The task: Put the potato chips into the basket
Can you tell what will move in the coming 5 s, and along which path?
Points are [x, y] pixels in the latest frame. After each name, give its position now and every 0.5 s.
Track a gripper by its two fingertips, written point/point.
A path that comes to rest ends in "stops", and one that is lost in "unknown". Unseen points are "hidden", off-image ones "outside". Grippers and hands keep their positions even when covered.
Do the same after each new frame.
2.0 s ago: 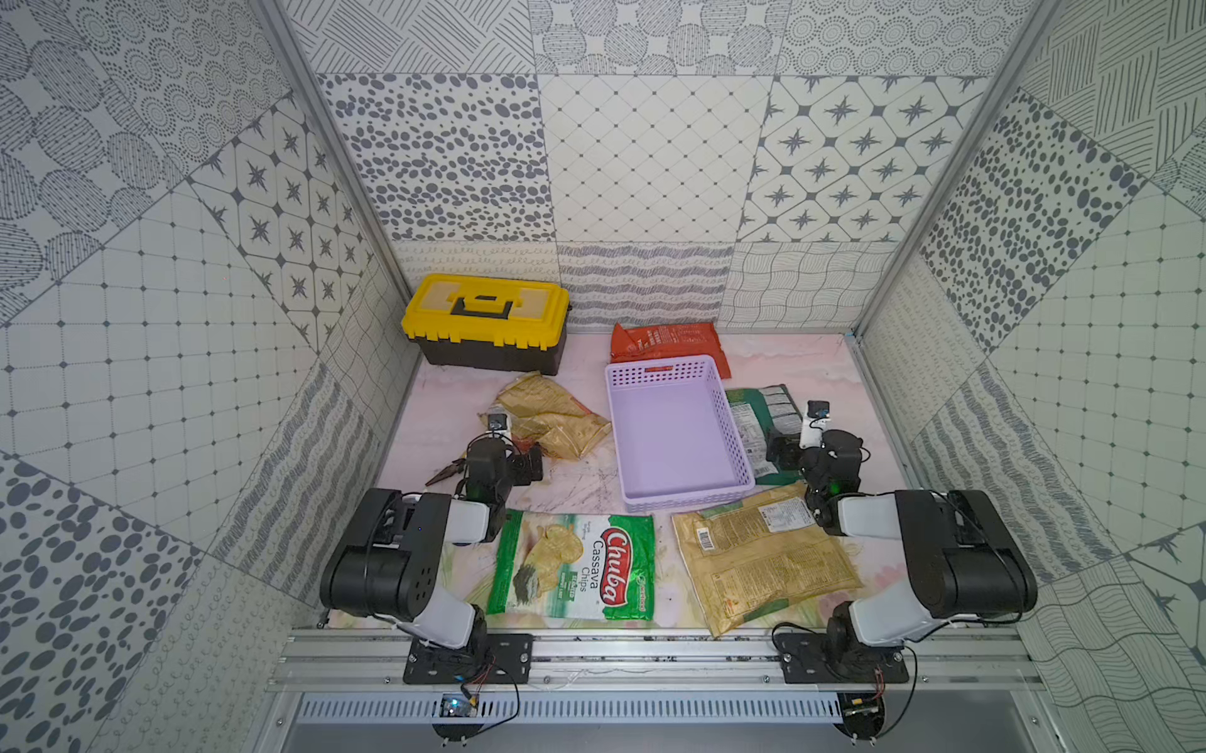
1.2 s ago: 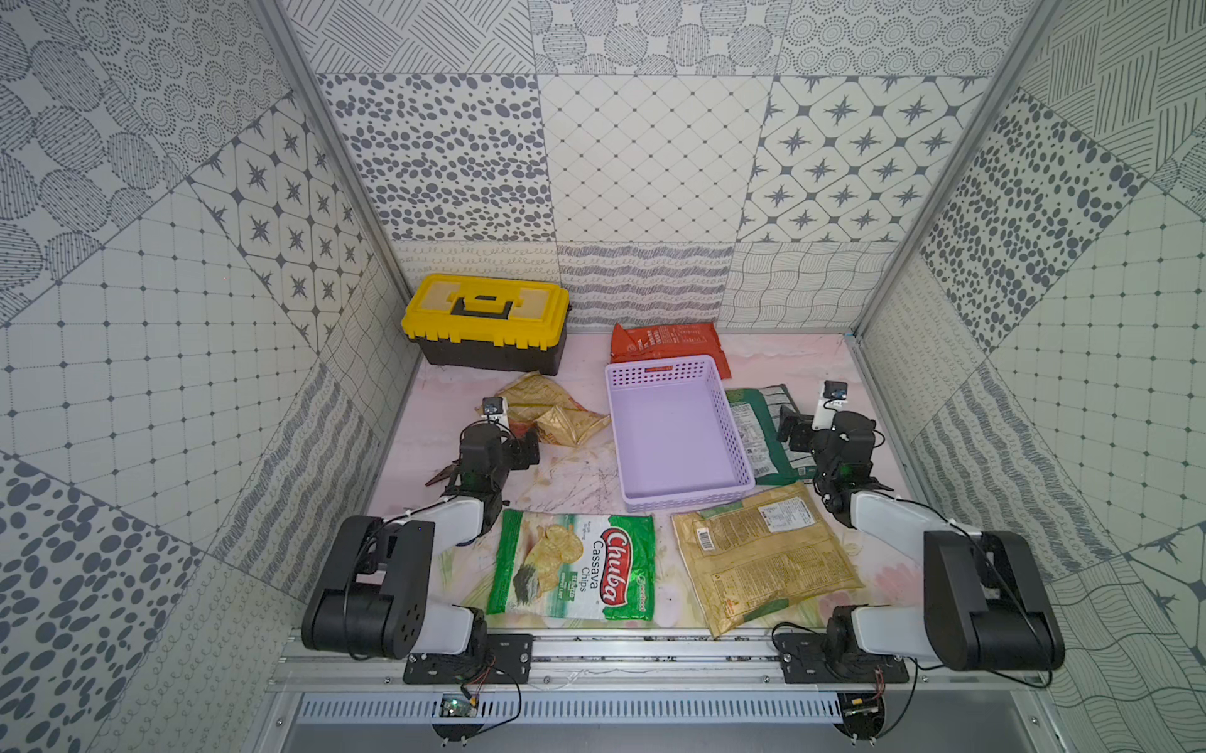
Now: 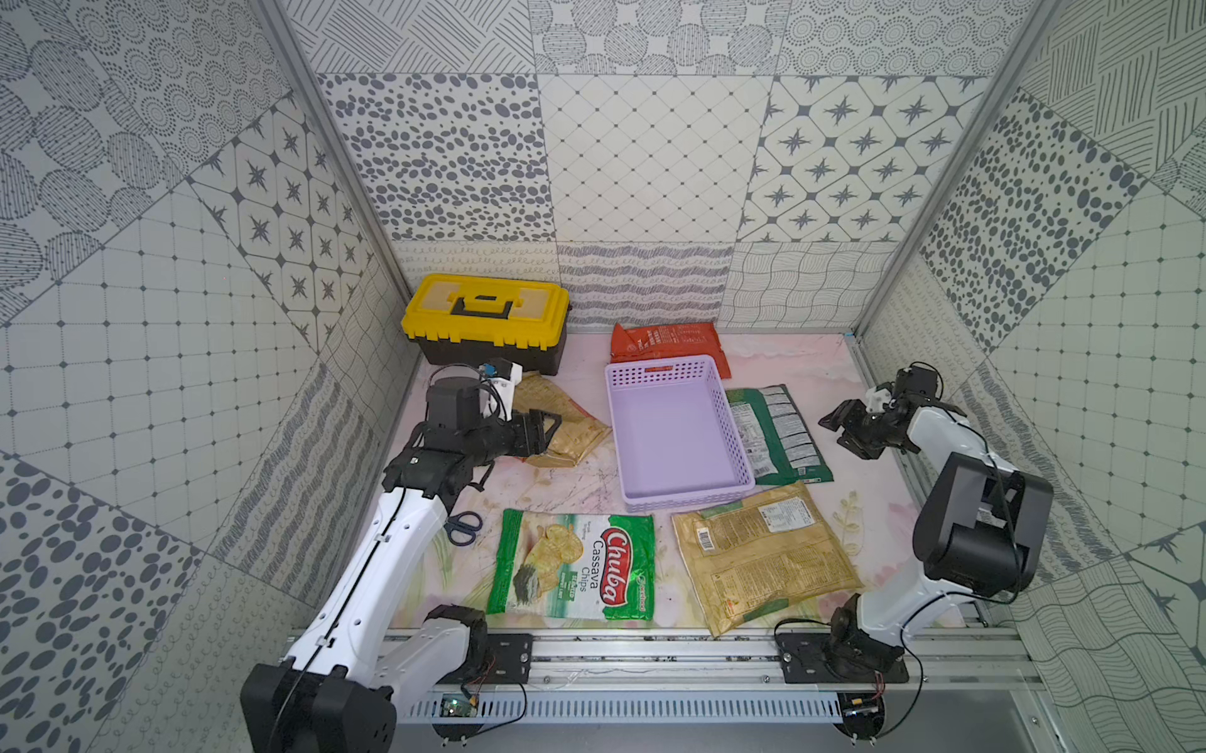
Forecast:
dark green chip bag: [776, 435] [776, 435] [780, 435] [821, 424] [797, 390] [711, 387] [686, 420] [671, 436] [676, 444] stops
robot's left gripper: [529, 414]/[556, 417] [547, 435]/[572, 436] [548, 443]/[573, 442] [548, 443]/[572, 442] [548, 445]/[572, 444] [545, 445]/[570, 445] [542, 444]/[567, 445] stops
robot's right gripper: [819, 422]/[836, 440] [798, 427]/[820, 440] [806, 435]/[807, 435] [838, 404]/[840, 406] [812, 360]/[815, 360] [724, 359]/[726, 359] [694, 384]/[696, 385] [672, 400]/[674, 401] [698, 420]/[701, 421] [694, 415]/[723, 419] [670, 425]/[698, 423]

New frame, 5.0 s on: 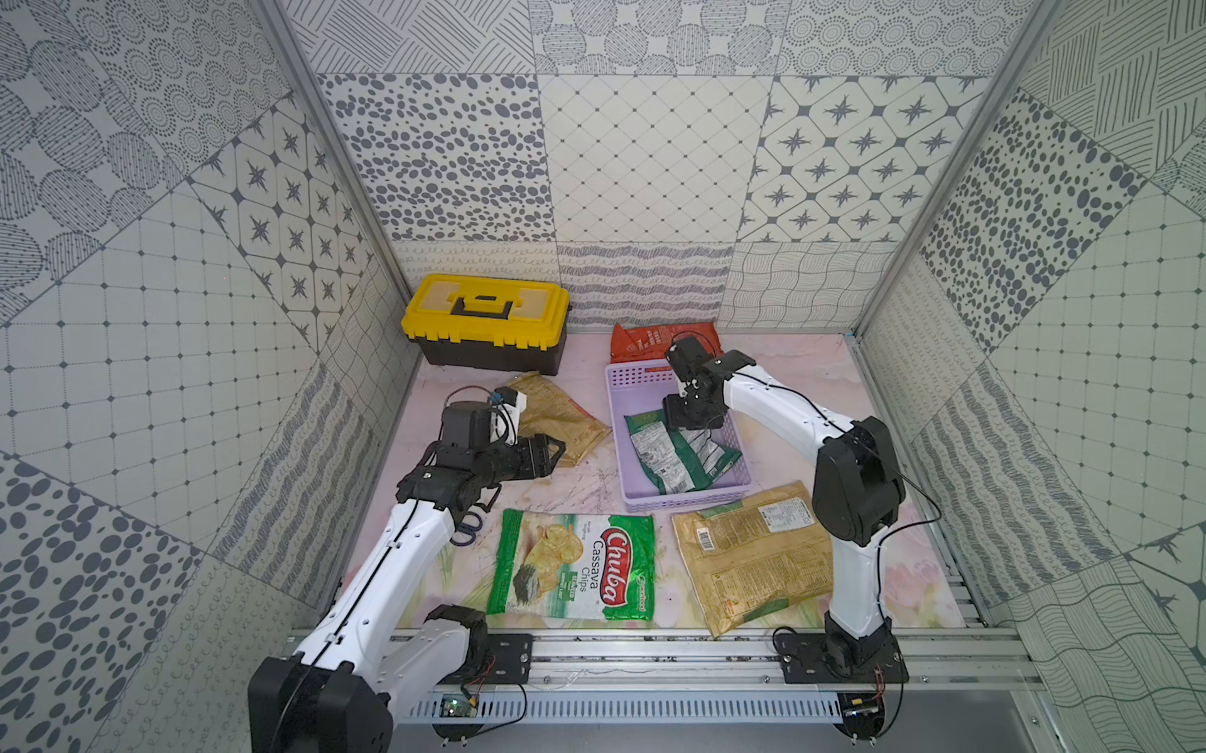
large gold chip bag: [763, 555] [763, 555] [763, 555] [763, 555] [763, 555] [763, 555] [762, 555] [764, 553] [796, 529] [849, 480] [772, 420]
robot's left gripper: [535, 444]/[561, 443] [534, 444]/[561, 443] [540, 446]/[566, 445] [608, 452]/[634, 469] [633, 450]/[658, 470] [627, 462]/[651, 485] [622, 463]/[647, 486] [617, 461]/[642, 486] [612, 461]/[638, 487] [607, 461]/[633, 488] [594, 452]/[622, 479]
robot's right gripper: [670, 425]/[698, 423] [669, 443]/[704, 445] [662, 411]/[696, 416] [765, 417]/[795, 441] [804, 520]/[838, 557] [802, 551]/[828, 593] [797, 561]/[818, 601] [808, 570]/[810, 573] [854, 533]/[856, 536] [922, 479]/[925, 483] [822, 391]/[827, 393]

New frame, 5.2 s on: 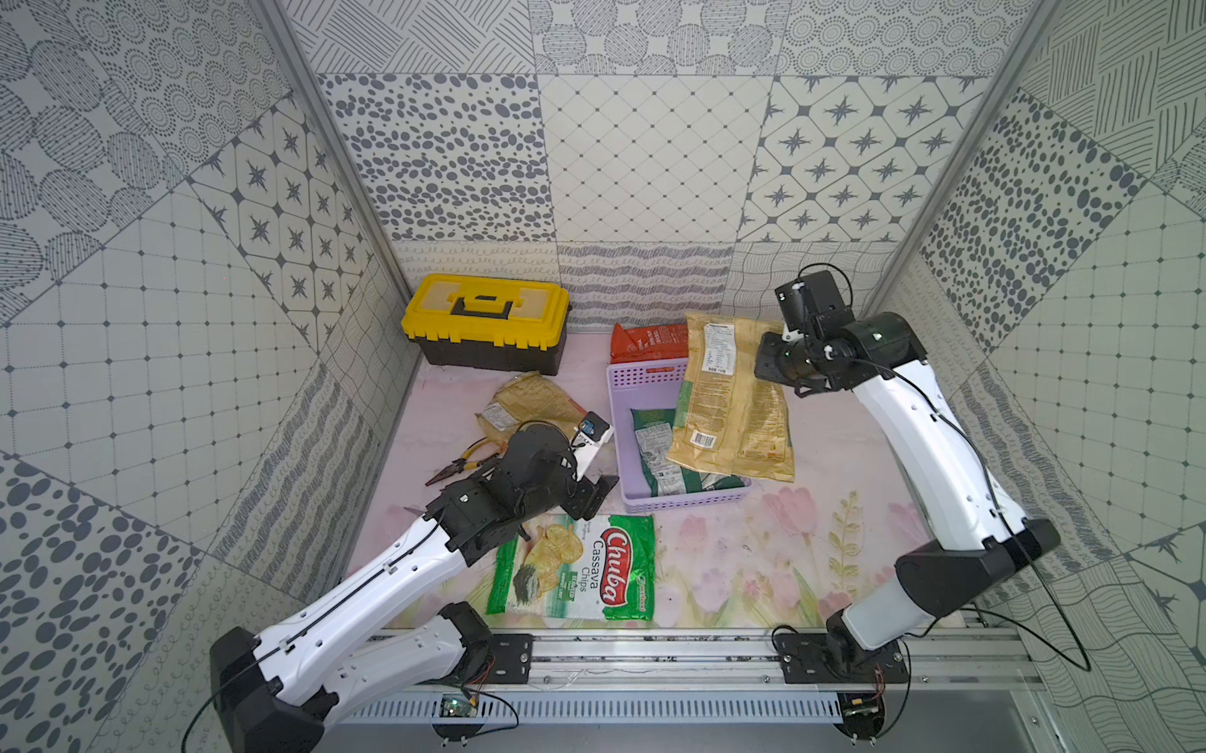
large gold chip bag: [731, 399] [679, 415] [675, 437] stops
robot's left gripper: [587, 449]/[617, 476] [578, 443]/[609, 469] [574, 440]/[607, 465] [572, 439]/[605, 464] [573, 440]/[606, 465] [573, 440]/[606, 465] [574, 441]/[607, 466] [574, 441]/[607, 465] [567, 436]/[602, 456] [540, 443]/[580, 451] [487, 455]/[515, 432]
robot's right gripper: [768, 366]/[772, 367] [696, 376]/[699, 376] [674, 401]/[698, 400] [653, 410]/[681, 404] [664, 434]/[703, 431] [660, 425]/[699, 421] [652, 489]/[688, 482] [645, 478]/[682, 472] [673, 407]/[703, 410] [674, 418]/[705, 421] [681, 380]/[718, 386]

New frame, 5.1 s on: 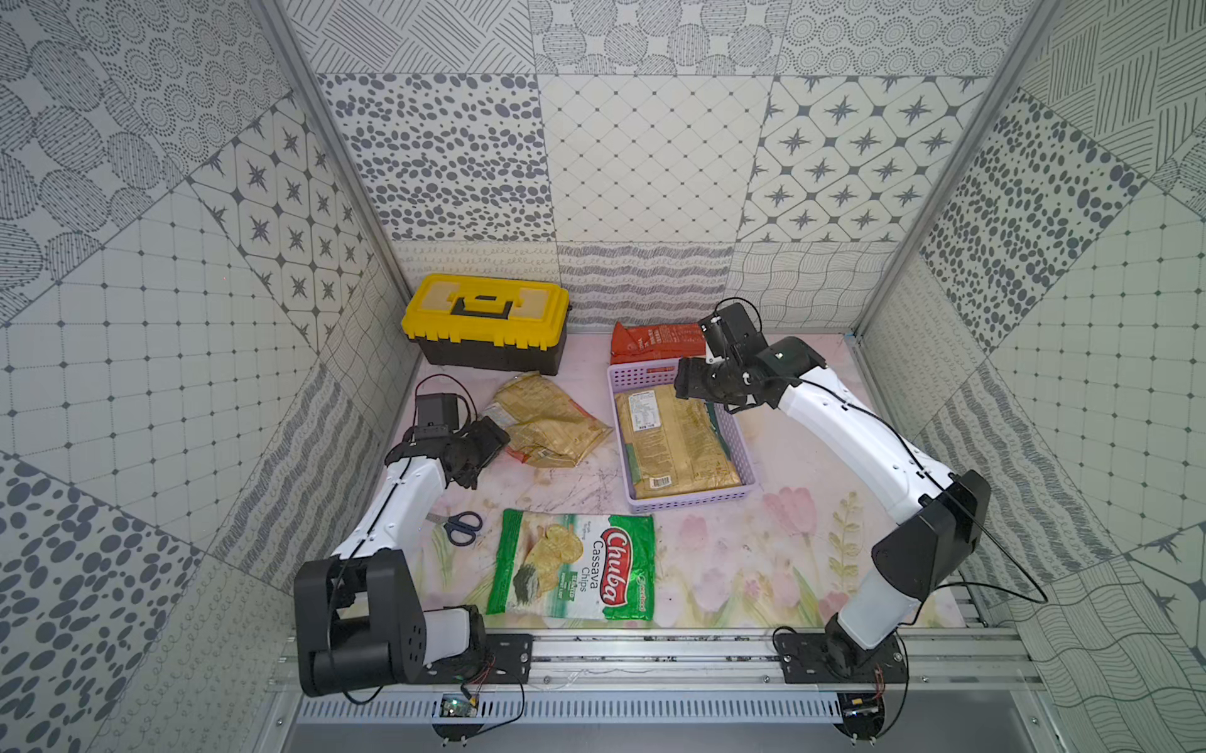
gold and red chip bag: [546, 418] [546, 418] [548, 418] [532, 401] [556, 383] [654, 381] [684, 418] [685, 432] stops
robot's left gripper: [482, 457]/[505, 431] [490, 459]/[501, 435] [503, 446]/[506, 437] [503, 398]/[503, 397] [535, 369]/[535, 369] [645, 364]/[646, 364] [664, 418]/[664, 417] [640, 439]/[643, 437] [615, 413]/[633, 407] [574, 435]/[593, 428] [531, 447]/[552, 437]
robot's right gripper: [677, 383]/[714, 389] [674, 416]/[710, 420] [676, 424]/[712, 428] [677, 422]/[714, 426] [704, 397]/[741, 404] [764, 386]/[802, 399] [758, 394]/[796, 407] [719, 413]/[755, 422] [666, 449]/[701, 448] [666, 478]/[701, 468] [640, 462]/[677, 448]

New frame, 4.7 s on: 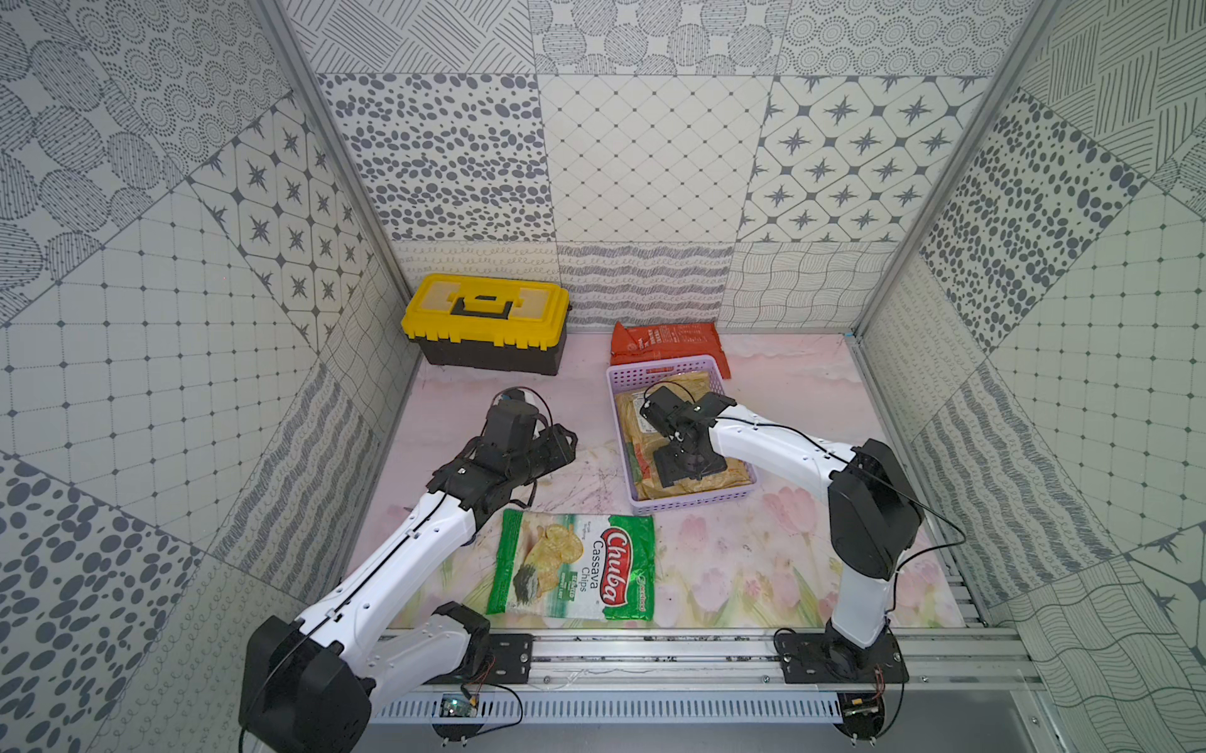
green Chuba cassava chip bag: [573, 565] [573, 565] [573, 565] [573, 565] [573, 565] [573, 565] [573, 565] [569, 554] [595, 485] [665, 432] [696, 444]
robot's left gripper: [555, 442]/[575, 433] [512, 449]/[533, 440] [483, 471]/[503, 463] [476, 483]/[497, 476] [478, 485]/[499, 479] [487, 487]/[507, 481] [488, 487]/[509, 482] [490, 489]/[511, 483] [479, 486]/[500, 480] [467, 487]/[489, 479] [467, 487]/[489, 479]
robot's right gripper: [669, 476]/[706, 466] [609, 490]/[638, 468] [579, 528]/[598, 501] [574, 541]/[591, 513] [586, 528]/[587, 526] [571, 520]/[585, 501] [563, 530]/[577, 511] [568, 511]/[569, 510] [568, 448]/[568, 448] [648, 387]/[648, 387] [698, 407]/[699, 407]

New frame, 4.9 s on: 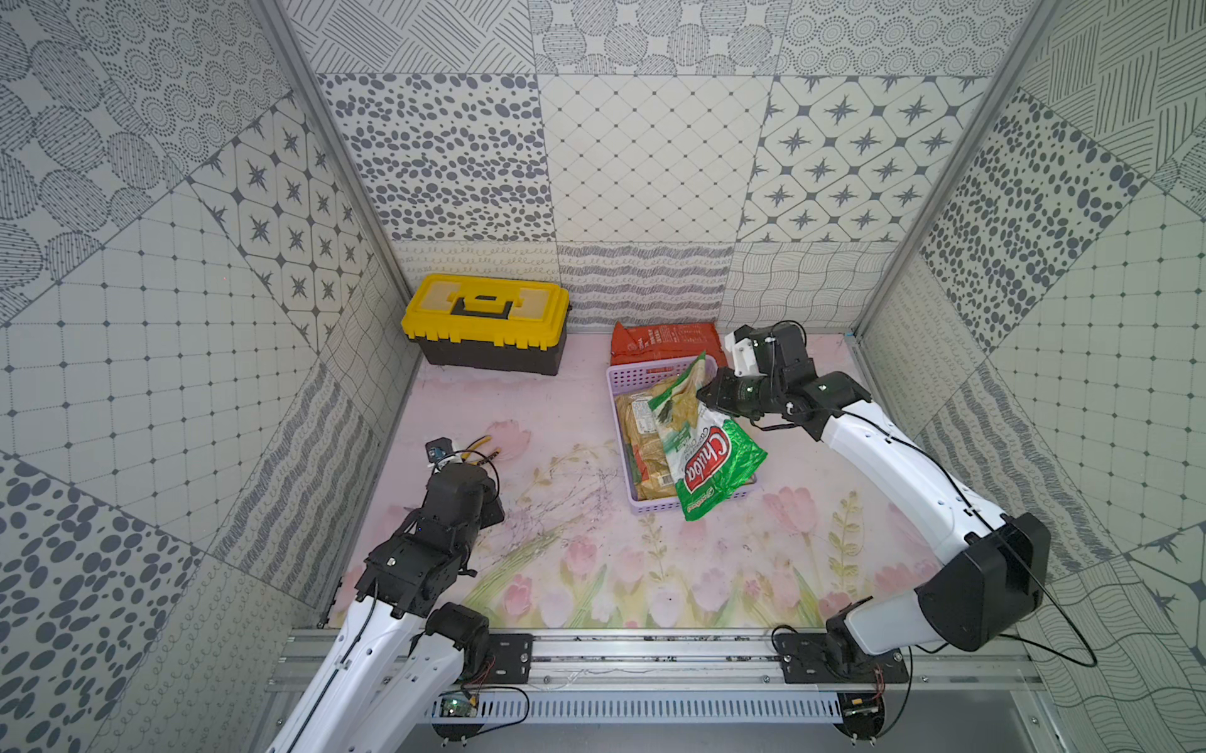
green Chuba cassava chip bag: [705, 437] [678, 456] [684, 446] [688, 429] [675, 433] stops
robot's left gripper: [467, 487]/[489, 479] [468, 487]/[489, 479] [467, 487]/[489, 479] [468, 487]/[490, 479] [468, 487]/[490, 479] [468, 487]/[490, 479] [468, 487]/[490, 479] [469, 487]/[491, 479] [501, 475]/[523, 469] [573, 444]/[595, 446] [593, 445]/[615, 448]
robot's right gripper: [697, 395]/[697, 396] [702, 429]/[702, 429] [692, 391]/[693, 391] [692, 384]/[692, 384] [680, 381]/[680, 381] [687, 402]/[687, 402] [688, 380]/[704, 386] [671, 432]/[694, 437] [702, 357]/[722, 367] [716, 353]/[734, 363] [717, 350]/[735, 358]

